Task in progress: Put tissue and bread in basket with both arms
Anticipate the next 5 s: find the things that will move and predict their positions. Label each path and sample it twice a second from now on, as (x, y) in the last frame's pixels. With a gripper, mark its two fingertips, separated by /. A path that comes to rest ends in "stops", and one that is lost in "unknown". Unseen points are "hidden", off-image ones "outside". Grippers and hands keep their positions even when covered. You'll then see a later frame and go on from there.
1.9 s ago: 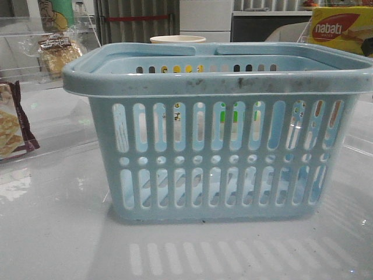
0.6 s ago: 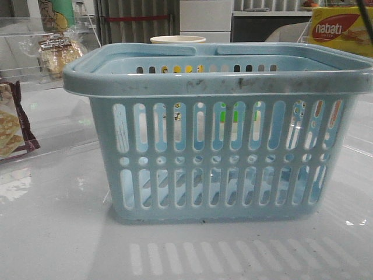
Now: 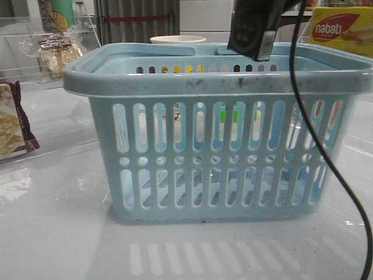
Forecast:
small black tissue pack: (254, 27) (248, 134) (273, 183) stops
bread in clear wrapper: (58, 55) (58, 55) (58, 55) (58, 55) (58, 55) (58, 55) (58, 55) (58, 55) (58, 51) (59, 33) (59, 15)
left gripper: outside outside outside outside outside outside (20, 61)/(0, 61) (42, 53)/(6, 54) (59, 46)/(11, 49) outside outside
right gripper: (242, 16)/(273, 17) (231, 63)/(270, 61) (244, 10)/(288, 9) outside outside outside outside outside outside outside outside

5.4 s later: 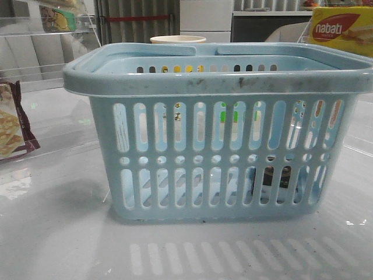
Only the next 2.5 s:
bread in clear wrapper: (59, 1) (147, 22) (185, 92) (189, 134) (192, 136) (195, 138)
left gripper: outside (180, 9)/(160, 8) (185, 35)/(158, 31) outside outside outside

